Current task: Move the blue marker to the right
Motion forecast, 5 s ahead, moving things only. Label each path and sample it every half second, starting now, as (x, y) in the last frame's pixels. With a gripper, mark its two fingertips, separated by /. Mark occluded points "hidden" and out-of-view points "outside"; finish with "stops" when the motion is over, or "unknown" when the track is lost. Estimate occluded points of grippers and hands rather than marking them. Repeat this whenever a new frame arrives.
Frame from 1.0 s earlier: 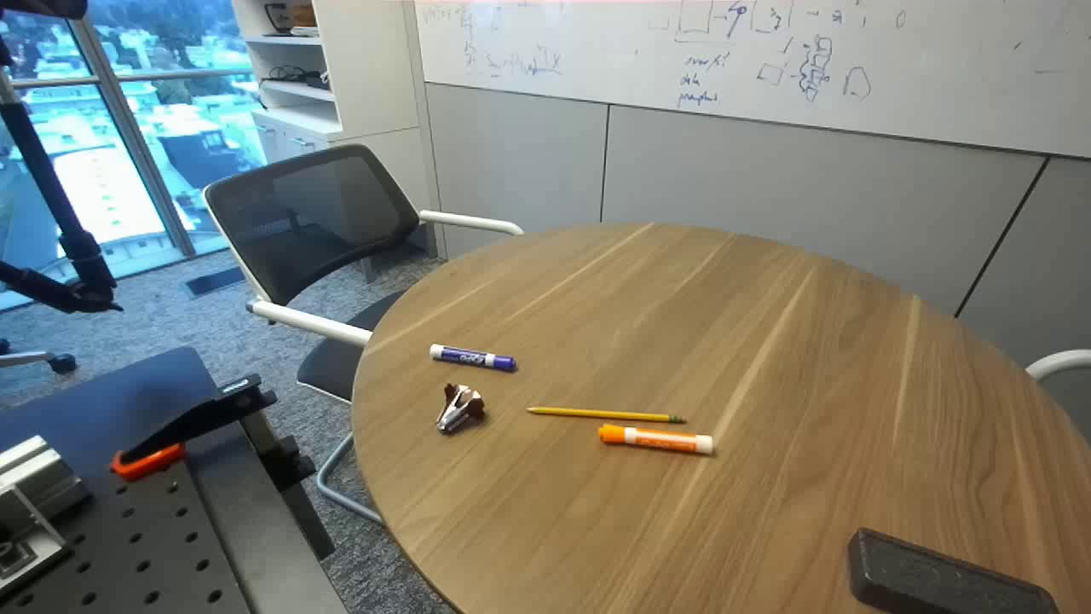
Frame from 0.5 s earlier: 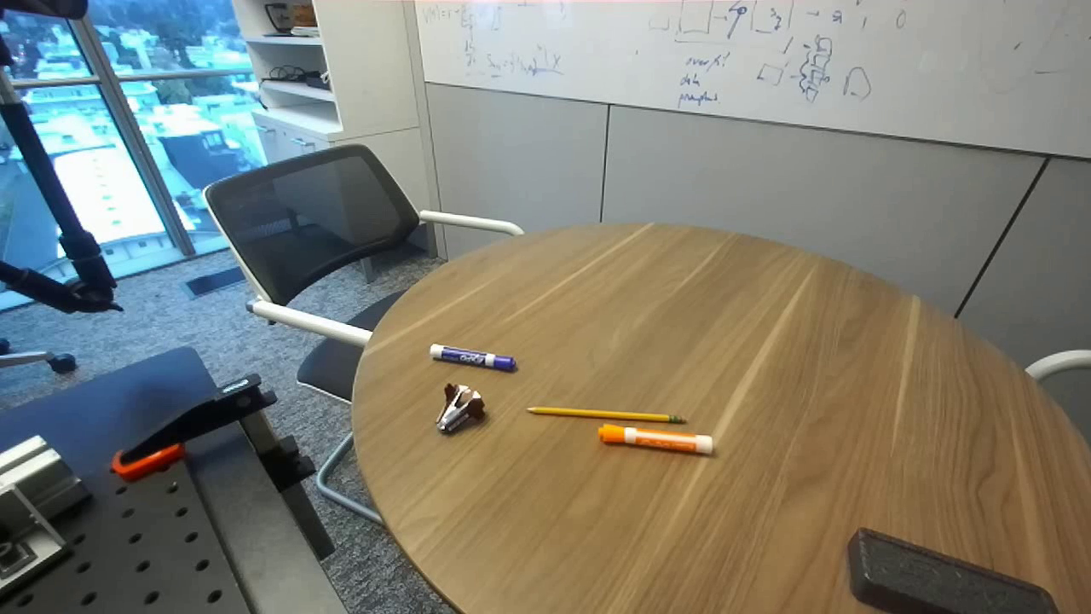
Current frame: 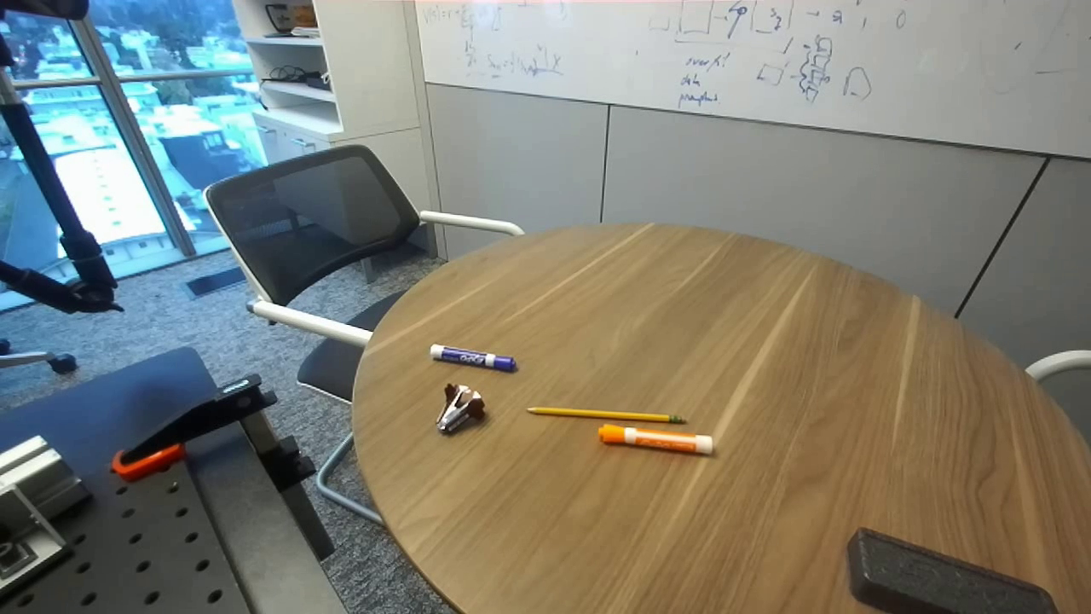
blue Expo marker: (472, 358) (472, 358) (472, 358) (472, 358) (472, 358) (472, 355) (472, 351) (477, 326) (549, 222) (729, 345) (709, 518)
gripper: outside (249, 138)/(225, 111) (390, 224)/(371, 188) (470, 294)/(454, 261) (504, 344)/(490, 313) (505, 373)/(495, 343) (506, 368)/(501, 350) (511, 334)/(509, 327) (590, 231)/(587, 224) (794, 336)/(786, 323) (784, 597)/(774, 572)

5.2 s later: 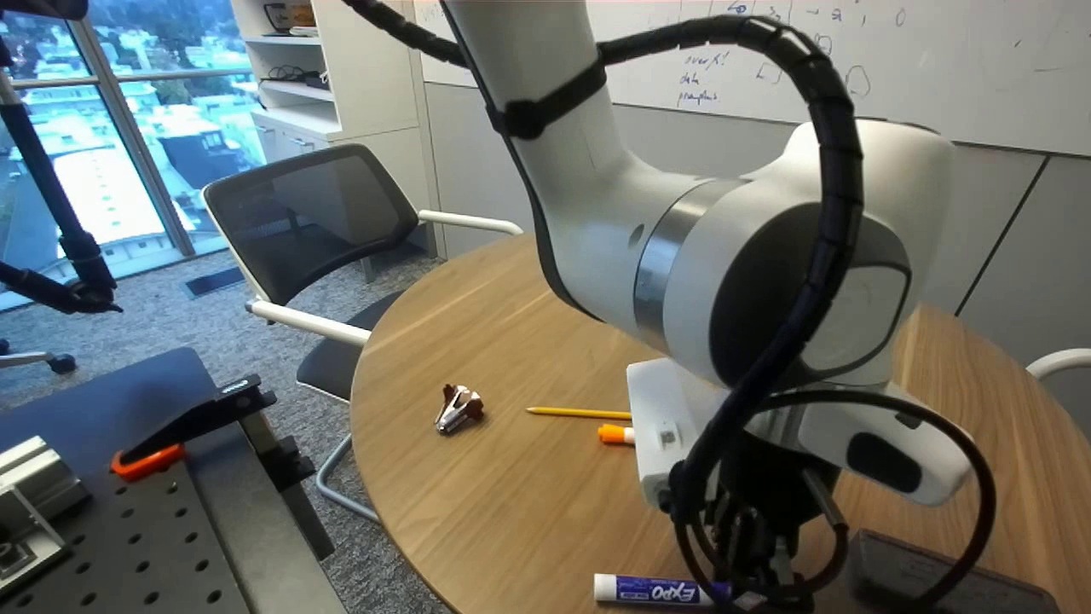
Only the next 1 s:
gripper: outside/(724, 599) outside/(722, 592) (712, 515)/(668, 443)

